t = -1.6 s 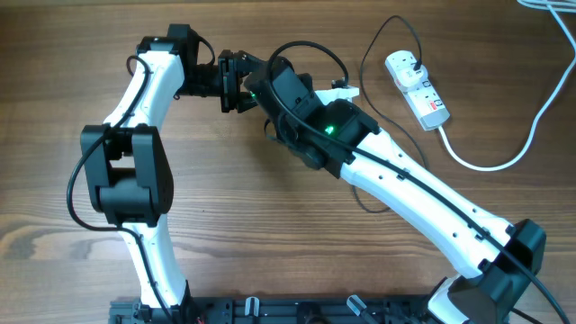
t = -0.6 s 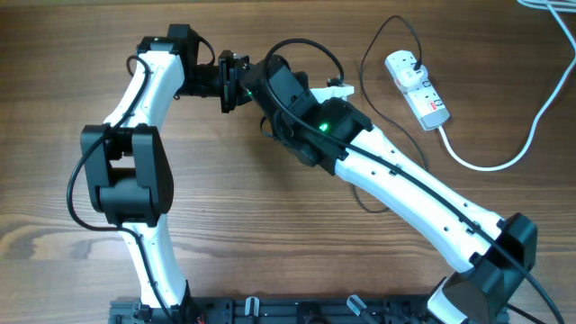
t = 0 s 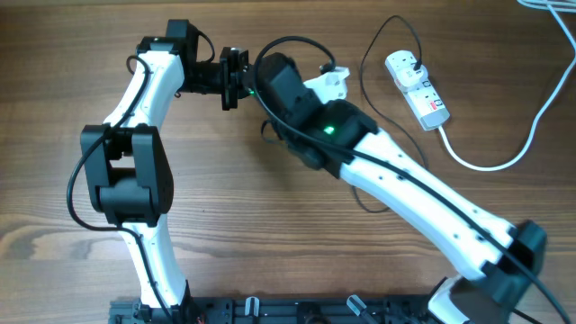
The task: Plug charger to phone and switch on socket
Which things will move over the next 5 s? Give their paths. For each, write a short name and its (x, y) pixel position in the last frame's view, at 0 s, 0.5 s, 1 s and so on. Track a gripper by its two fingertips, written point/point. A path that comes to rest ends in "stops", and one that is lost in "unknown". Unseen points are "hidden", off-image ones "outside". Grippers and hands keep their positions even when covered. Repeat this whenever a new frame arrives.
blue-screen smartphone: hidden hidden (253, 112) (252, 114) (252, 114) (252, 114) (252, 114) (252, 114) (253, 112) (274, 82) (298, 77)
black charger cable: (389, 121) (389, 121) (389, 121) (389, 121) (389, 121) (389, 121) (389, 121) (389, 121) (388, 121) (373, 121) (361, 114)
robot's left gripper: (277, 81)/(277, 80) (270, 98)/(270, 97) (249, 112)/(250, 112) (249, 113)/(249, 112) (249, 113)/(249, 112) (249, 113)/(249, 112) (249, 113)/(249, 112) (249, 113)/(249, 112) (249, 113)/(249, 112) (276, 75)/(276, 74) (301, 75)/(301, 75)
robot's right gripper: (272, 66)/(288, 101) (361, 76)/(408, 101) (349, 139)/(391, 152) (348, 156)/(365, 159) (347, 162)/(358, 164) (344, 161)/(355, 162) (346, 160)/(357, 161) (351, 161)/(356, 162) (351, 162)/(351, 162) (318, 156)/(319, 156) (308, 146)/(308, 146)

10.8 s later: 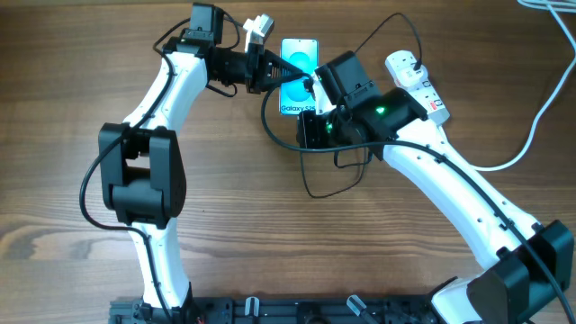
blue-screen smartphone: (299, 76) (299, 76) (297, 76) (293, 73) (292, 69) (300, 91) (303, 105) (310, 118) (315, 125) (321, 127) (322, 127)
black charger cable: (356, 108) (356, 108) (355, 107) (354, 105) (353, 104) (356, 113) (363, 119) (367, 123) (369, 126) stops
robot's left gripper: (301, 75)/(301, 75) (301, 75)/(301, 75) (300, 75)/(300, 75) (297, 72)/(297, 72) (296, 69)/(296, 69) (302, 90)/(302, 89) (307, 104)/(307, 104) (313, 121)/(313, 120) (312, 126)/(317, 124) (301, 126)/(314, 123) (242, 109)/(277, 98)
robot's right gripper: (301, 137)/(301, 137) (300, 136)/(300, 136) (299, 134)/(299, 134) (296, 129)/(296, 129) (294, 124)/(297, 124) (307, 119)/(349, 120) (369, 105)/(413, 120) (368, 112)/(411, 127) (368, 115)/(411, 130) (368, 123)/(410, 138) (395, 98)/(439, 117)

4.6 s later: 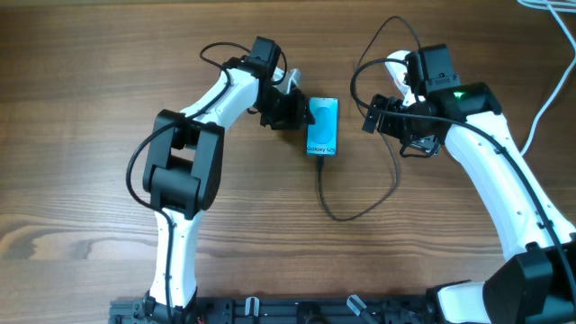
robot's left gripper: (300, 127)/(312, 124) (236, 98)/(272, 87) stops
robot's right gripper: (368, 123)/(410, 138) (424, 72)/(467, 96) (449, 71)/(485, 96) (441, 77)/(477, 97) (433, 81)/(470, 98) (433, 83)/(468, 99) (430, 84)/(465, 101) (425, 84)/(460, 101) (423, 85)/(458, 103) (423, 86)/(458, 104) (428, 82)/(462, 102)

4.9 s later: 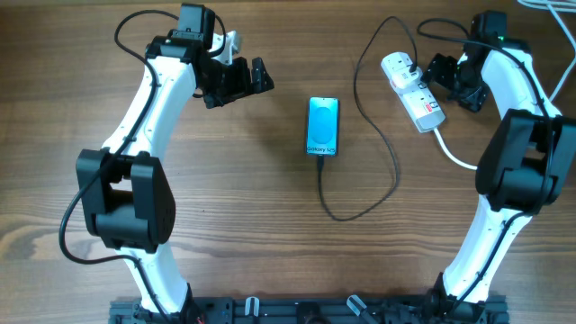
robot's right gripper: (426, 82)/(460, 102) (427, 84)/(461, 104) (424, 83)/(458, 103) (424, 84)/(457, 104) (420, 88)/(454, 107) (446, 65)/(484, 91) (426, 108)/(473, 127) (434, 163)/(485, 183) (428, 160)/(479, 180) (426, 148)/(475, 167) (450, 169)/(505, 184)

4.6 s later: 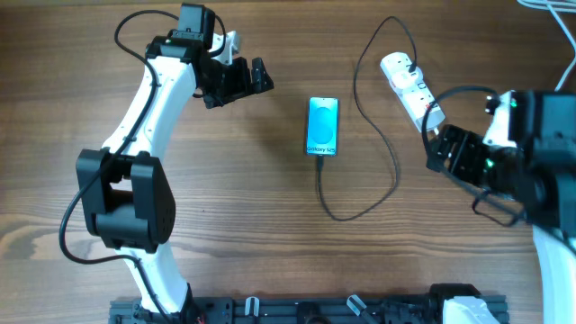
robot's right gripper: (430, 146)/(480, 164) (447, 168)/(502, 182) (429, 168)/(477, 176) (419, 164)/(467, 162) (417, 160)/(465, 156) (415, 162)/(462, 155) (415, 163)/(463, 154) (406, 169)/(453, 162) (410, 168)/(459, 162) (417, 166)/(468, 163) (419, 166)/(470, 163)

